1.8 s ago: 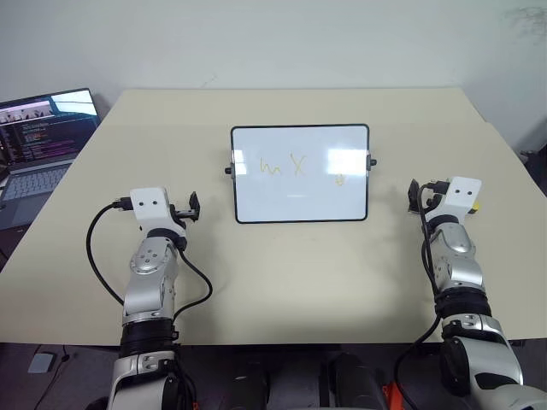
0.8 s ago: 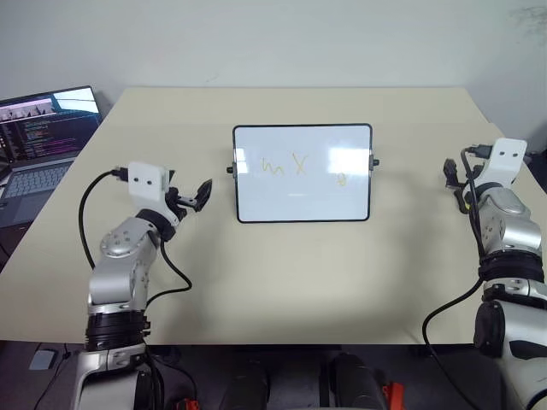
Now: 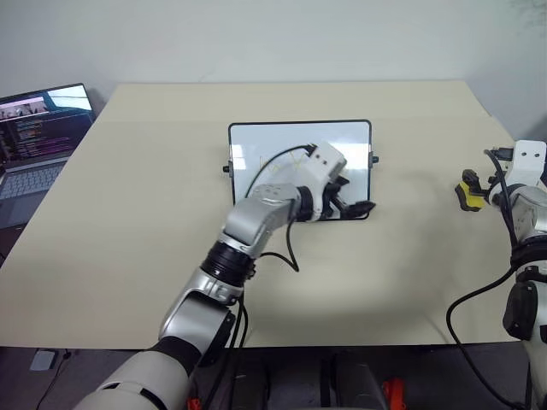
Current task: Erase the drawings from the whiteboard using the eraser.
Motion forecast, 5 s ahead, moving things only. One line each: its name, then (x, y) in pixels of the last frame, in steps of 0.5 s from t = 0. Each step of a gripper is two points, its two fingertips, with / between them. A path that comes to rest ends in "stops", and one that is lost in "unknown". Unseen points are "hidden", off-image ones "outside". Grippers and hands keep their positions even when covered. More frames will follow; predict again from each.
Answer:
yellow and black eraser: (468, 197) (468, 197) (469, 196) (471, 194) (469, 194) (467, 193) (467, 176) (468, 148) (434, 104) (339, 121) (244, 138)
left gripper: (350, 181)/(376, 204) (366, 190)/(391, 218) (366, 191)/(391, 220) (363, 191)/(388, 220) (362, 191)/(388, 219) (362, 191)/(387, 219) (349, 184)/(375, 211) (328, 171)/(354, 196) (257, 158)/(286, 179) (236, 177)/(265, 197) (215, 196)/(244, 215)
right gripper: (466, 170)/(515, 167) (458, 180)/(505, 174) (455, 186)/(492, 180) (456, 184)/(480, 182) (451, 187)/(476, 183) (448, 188)/(474, 183) (448, 169)/(474, 165) (449, 140)/(474, 134) (415, 98)/(440, 92) (321, 120)/(340, 108) (227, 141)/(241, 125)

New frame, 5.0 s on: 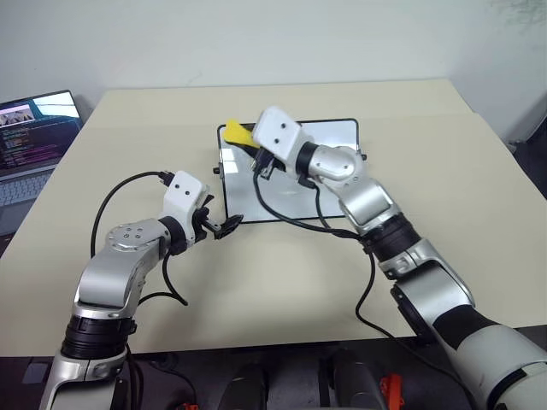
yellow and black eraser: (244, 138) (246, 146) (251, 156) (252, 168) (255, 179) (277, 176) (261, 169) (250, 174) (264, 174) (289, 147) (341, 166)
left gripper: (215, 196)/(244, 215) (224, 199)/(254, 218) (224, 198)/(254, 218) (223, 197)/(253, 217) (223, 196)/(253, 216) (223, 194)/(254, 214) (223, 193)/(254, 213) (224, 193)/(254, 213) (225, 191)/(255, 211) (227, 185)/(256, 206) (223, 178)/(251, 203)
right gripper: (227, 141)/(241, 125) (233, 149)/(245, 133) (239, 159)/(250, 143) (239, 171)/(250, 156) (242, 182)/(253, 168) (264, 179)/(275, 165) (248, 172)/(259, 157) (238, 178)/(248, 162) (248, 177)/(261, 163) (267, 147)/(285, 135) (322, 170)/(335, 156)

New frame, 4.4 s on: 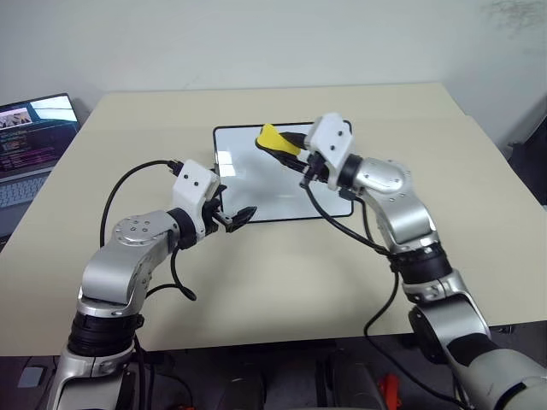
yellow and black eraser: (279, 143) (330, 162) (378, 179) (375, 171) (373, 170) (345, 161) (301, 146) (285, 146) (280, 151) (274, 168) (279, 173)
left gripper: (227, 186)/(257, 207) (223, 179)/(252, 204) (220, 172)/(247, 201) (219, 165)/(248, 193) (218, 160)/(248, 188) (219, 166)/(248, 193) (219, 174)/(249, 200) stops
right gripper: (256, 143)/(275, 131) (311, 165)/(325, 151) (362, 185)/(371, 170) (356, 176)/(368, 161) (354, 175)/(365, 160) (328, 165)/(340, 150) (287, 149)/(301, 134) (272, 148)/(286, 134) (267, 153)/(281, 139) (261, 170)/(275, 157) (266, 175)/(280, 162)

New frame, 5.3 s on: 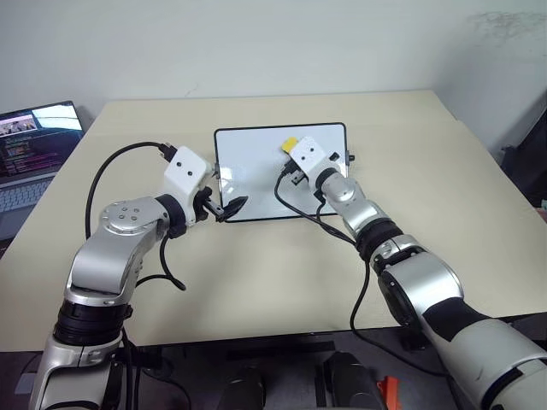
yellow and black eraser: (296, 151) (274, 165) (292, 178) (342, 178) (378, 179) (384, 179) (376, 171) (360, 155) (345, 139) (332, 146) (314, 186)
left gripper: (217, 173)/(248, 196) (221, 174)/(251, 199) (230, 175)/(259, 201) (241, 176)/(267, 203) (254, 179)/(277, 208) (257, 181)/(278, 210) (255, 181)/(277, 212) (254, 182)/(276, 213) (253, 183)/(275, 214) (250, 188)/(272, 218) (247, 189)/(269, 219)
right gripper: (284, 153)/(297, 139) (262, 166)/(275, 153) (278, 180)/(291, 167) (327, 181)/(340, 167) (363, 184)/(374, 169) (370, 185)/(381, 169) (362, 177)/(373, 161) (347, 160)/(360, 145) (332, 143)/(346, 129) (320, 149)/(335, 137) (304, 190)/(316, 177)

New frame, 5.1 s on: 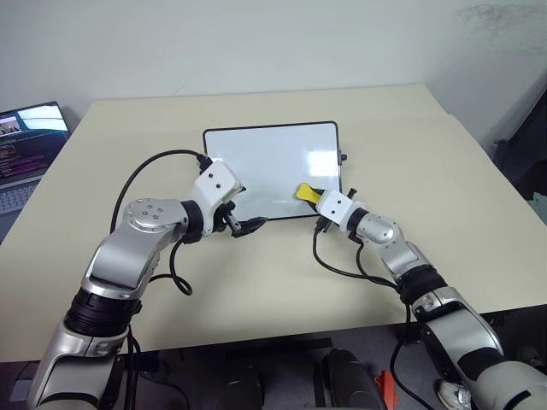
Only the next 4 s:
yellow and black eraser: (310, 196) (309, 196) (308, 198) (345, 173) (422, 159) (453, 186) (460, 196) (456, 201) hidden
left gripper: (246, 189)/(268, 219) (246, 188)/(268, 218) (246, 188)/(268, 218) (248, 188)/(270, 218) (257, 189)/(279, 219) (295, 195)/(315, 226) (312, 194)/(333, 224) (303, 185)/(327, 212) (276, 168)/(305, 190)
right gripper: (301, 200)/(311, 187) (300, 201)/(310, 188) (299, 202)/(309, 189) (331, 174)/(348, 165) (406, 153)/(427, 149) (439, 179)/(460, 174) (438, 175)/(465, 166) (417, 159)/(455, 142) (381, 169)/(419, 153)

